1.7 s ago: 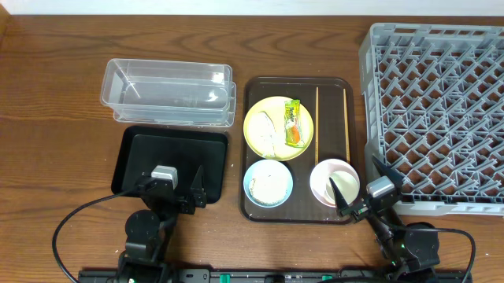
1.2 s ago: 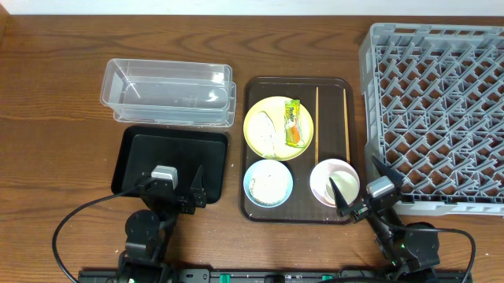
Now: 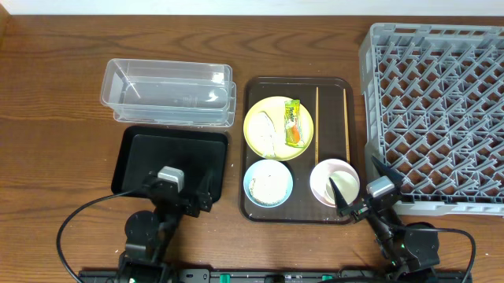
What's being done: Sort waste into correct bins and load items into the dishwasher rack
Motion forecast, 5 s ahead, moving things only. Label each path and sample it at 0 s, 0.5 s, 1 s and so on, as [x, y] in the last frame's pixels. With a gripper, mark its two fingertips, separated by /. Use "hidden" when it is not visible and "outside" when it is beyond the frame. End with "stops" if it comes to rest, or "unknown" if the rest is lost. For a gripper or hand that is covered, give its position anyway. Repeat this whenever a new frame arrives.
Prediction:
crumpled white napkin: [264, 133] [264, 133] [264, 133] [264, 133] hidden hidden hidden hidden hidden [196, 95] [196, 95]
left gripper: [148, 160]/[211, 171] [186, 150]/[220, 170] [215, 133]/[217, 163] [250, 126]/[249, 147] [255, 129]/[263, 141] [260, 131]/[272, 135] [263, 119]/[272, 123] [211, 88]/[220, 90] [206, 88]/[235, 94] [277, 118]/[300, 126] [286, 124]/[301, 130]
right gripper: [330, 178]/[373, 156] [335, 181]/[366, 158] [346, 192]/[334, 159] [341, 186]/[325, 152] [341, 188]/[325, 154] [341, 189]/[324, 156] [341, 189]/[324, 156] [342, 192]/[324, 159] stops

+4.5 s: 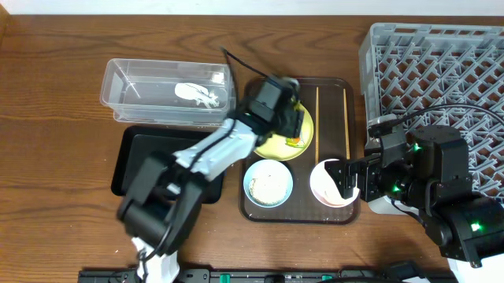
yellow-green snack wrapper: [294, 123] [297, 125] [258, 93] [225, 84] hidden hidden [208, 92] hidden [208, 92] stops
blue bowl: [268, 183] [268, 183] [268, 183] [268, 183] [268, 183] [268, 183] [268, 183] [268, 183] [268, 183] [268, 183] [258, 175]
left gripper: [277, 118]/[300, 126] [286, 124]/[301, 130] [249, 96]/[259, 99] [218, 89]/[228, 91] [215, 91]/[225, 92] [212, 92]/[222, 94] [199, 91]/[218, 94] [211, 94]/[228, 106] [255, 164]/[270, 184] [280, 186]/[291, 196] [273, 180]/[283, 187]

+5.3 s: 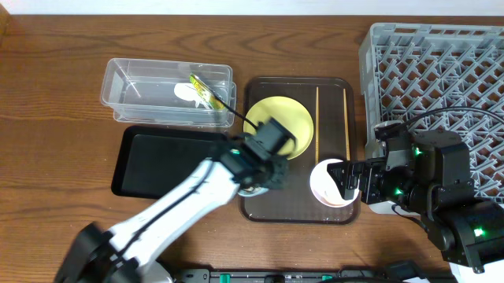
blue bowl: [252, 171] [210, 160] [205, 156] [200, 152] [200, 151] [204, 151] [226, 164] [256, 182] [270, 184] [282, 187] [282, 190]
white rice: [252, 174] [209, 165] [200, 166] [190, 168] stops
left gripper: [269, 176]/[277, 182] [224, 151]/[230, 157] [212, 147]/[217, 153] [201, 143]/[204, 148] [197, 140]/[200, 145] [201, 139]/[203, 144] [230, 155]/[232, 162] [259, 173]/[261, 185] [247, 163]/[247, 183] [231, 154]/[230, 181] [211, 152]/[210, 181]
right gripper: [343, 197]/[327, 165] [343, 197]/[327, 165] [343, 197]/[327, 165] [343, 197]/[327, 165] [343, 197]/[327, 165] [343, 197]/[327, 165] [343, 197]/[327, 165] [345, 199]/[330, 168] [349, 203]/[338, 176] [352, 206]/[345, 183] [350, 206]/[347, 187]

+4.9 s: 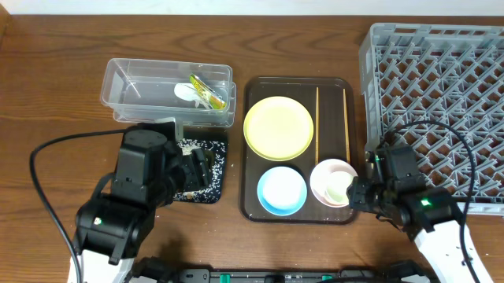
white cup: [341, 186] [341, 186] [341, 186] [341, 186] [338, 184] [316, 164] [295, 148] [287, 158] [285, 162] [299, 166] [410, 168]
left gripper: [209, 153]/[208, 181] [218, 152]/[216, 180] [290, 165]/[281, 188] [329, 173]/[324, 190] [327, 179]/[320, 188] [301, 156]/[296, 163] [276, 137]/[274, 142] [270, 141]/[268, 148] [269, 143]/[266, 152] [268, 145]/[264, 157] [270, 144]/[268, 158]
right gripper: [351, 207]/[347, 187] [348, 205]/[344, 186] [358, 199]/[351, 171] [365, 207]/[357, 176] [364, 207]/[355, 176] [359, 207]/[348, 173] [353, 209]/[336, 172] [334, 208]/[315, 170] [312, 197]/[311, 162] [305, 187]/[322, 157] [396, 188]/[425, 171]

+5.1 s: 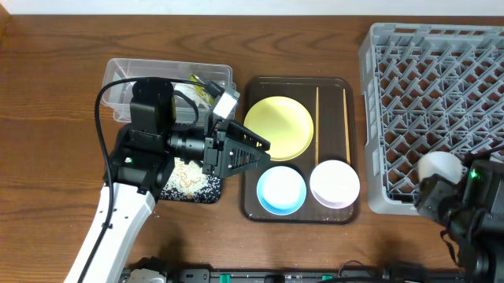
white cup: [439, 169] [420, 178] [403, 182] [402, 185] hidden hidden [402, 185] stops
left gripper: [270, 144]/[269, 159] [270, 144]/[269, 159] [270, 144]/[269, 159] [270, 144]/[270, 156] [271, 144]/[271, 150] [242, 146]/[242, 159] [209, 154]/[209, 183] [200, 155]/[206, 182] [172, 160]/[205, 175] [145, 165]/[205, 167] [145, 165]/[205, 167]
right gripper: [420, 189]/[452, 175] [411, 190]/[424, 172] [399, 183]/[394, 156] [383, 180]/[377, 148] [368, 199]/[350, 167] [363, 192]/[347, 161] [361, 188]/[345, 158] stops

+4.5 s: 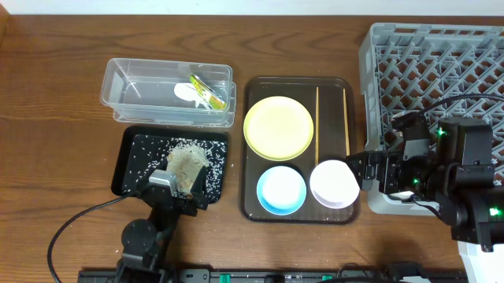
wooden chopstick: [346, 128] [346, 128] [346, 128] [346, 128] [346, 128] [345, 127] [344, 127] [378, 93] [403, 89] hidden hidden
right gripper: [361, 187]/[346, 158] [361, 184]/[345, 154] [360, 182]/[345, 151] [339, 148]/[349, 139] [331, 133]/[352, 132] [335, 132]/[350, 132] [339, 133]/[347, 133] [371, 111]/[379, 111] [395, 106]/[403, 106] [374, 109]/[391, 109] [347, 116]/[371, 115]

